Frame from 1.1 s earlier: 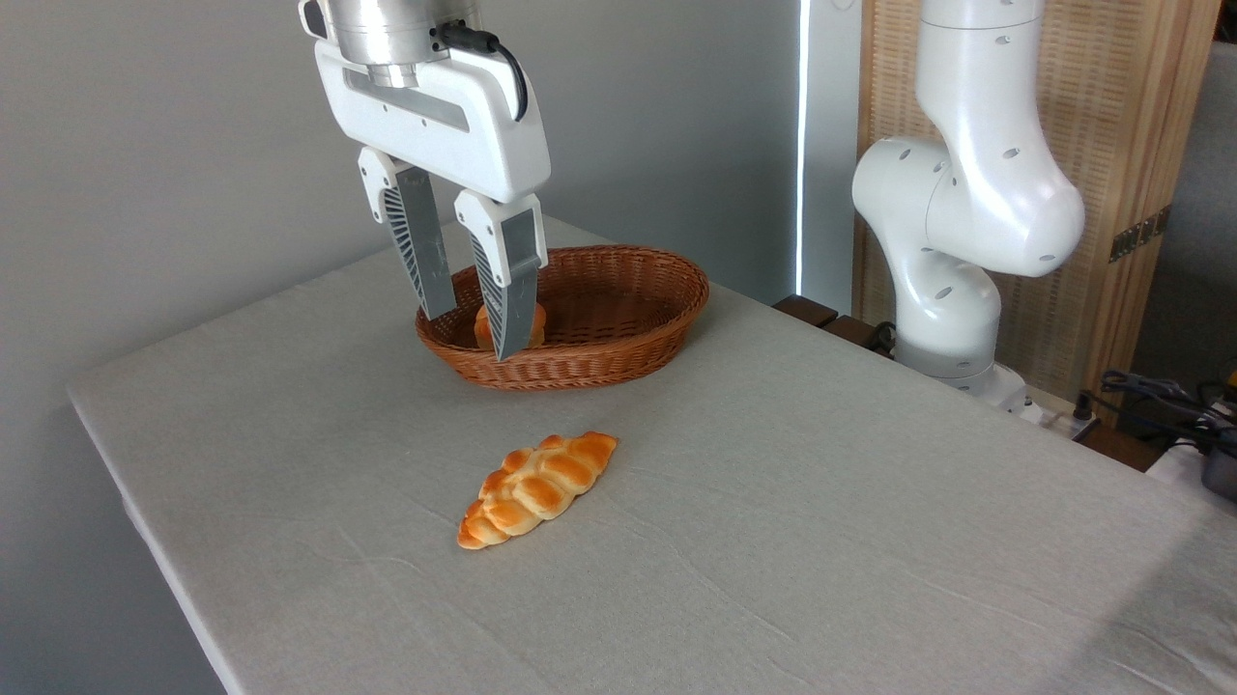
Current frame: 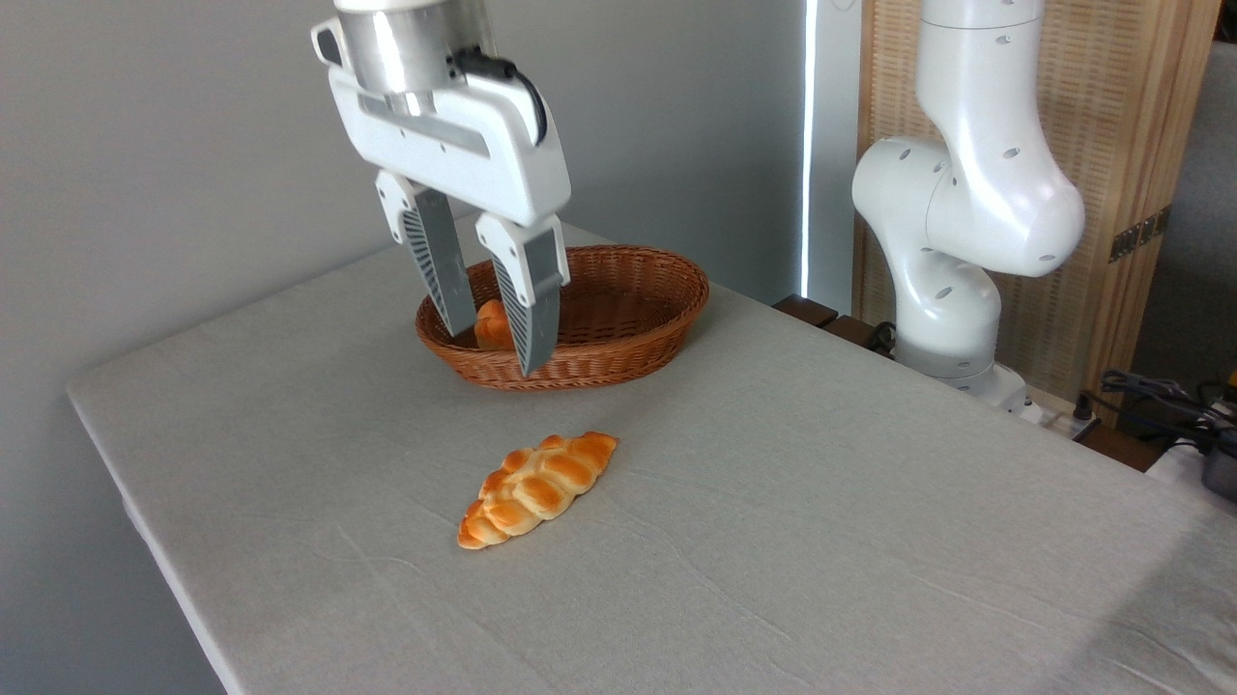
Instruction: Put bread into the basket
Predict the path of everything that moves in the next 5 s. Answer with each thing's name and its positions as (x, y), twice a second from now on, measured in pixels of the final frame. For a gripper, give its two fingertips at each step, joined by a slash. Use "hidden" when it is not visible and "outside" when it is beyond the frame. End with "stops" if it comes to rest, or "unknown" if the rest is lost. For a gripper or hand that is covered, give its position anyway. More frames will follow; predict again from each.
braided bread loaf: (537, 488) (537, 488) (537, 488) (537, 488) (537, 488) (550, 444) (572, 369) (593, 295) (595, 293) (593, 309) (591, 319)
robot gripper: (462, 332)/(535, 371) (480, 408)/(548, 445) (494, 449)/(556, 488) (503, 460)/(556, 495) (509, 463)/(554, 493) (528, 422)/(563, 447) (557, 352)/(580, 372) (586, 282)/(598, 297) (573, 266)/(584, 285) (551, 263)/(562, 289) (493, 285)/(527, 323)

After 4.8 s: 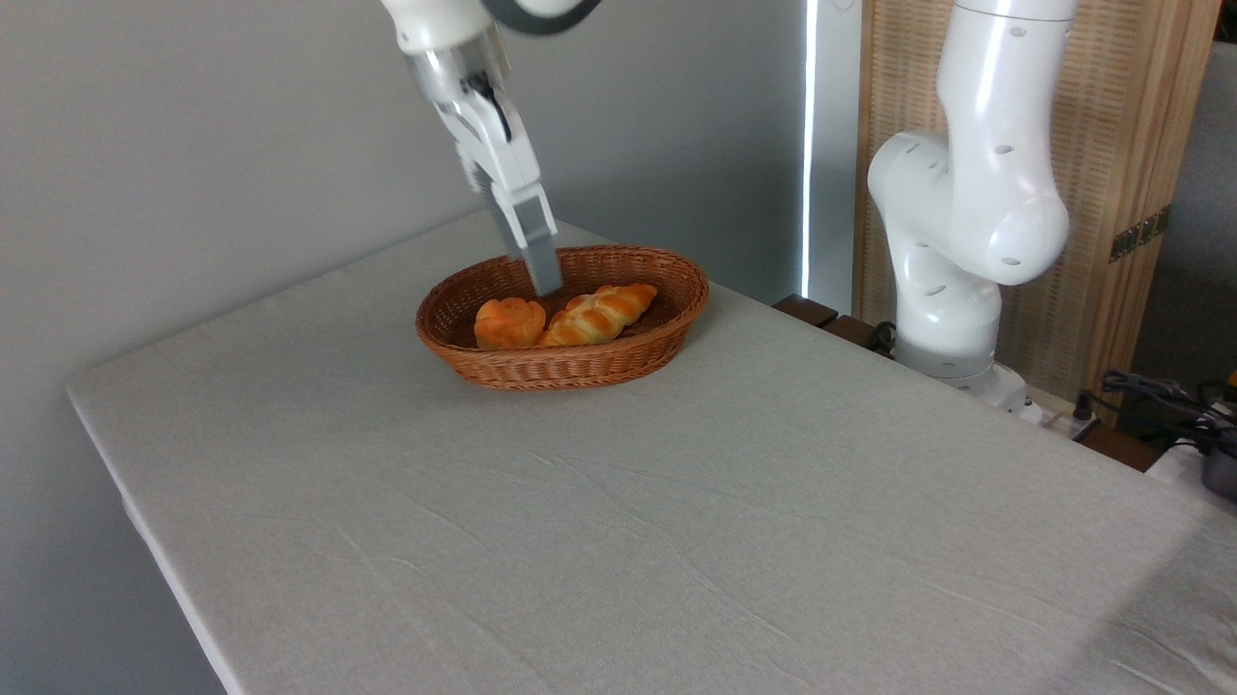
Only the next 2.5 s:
robot gripper: (537, 261)/(549, 291) (427, 322)/(495, 371) (408, 315)/(476, 363) (431, 307)/(495, 353) (445, 305)/(507, 349) (448, 309)/(509, 352)

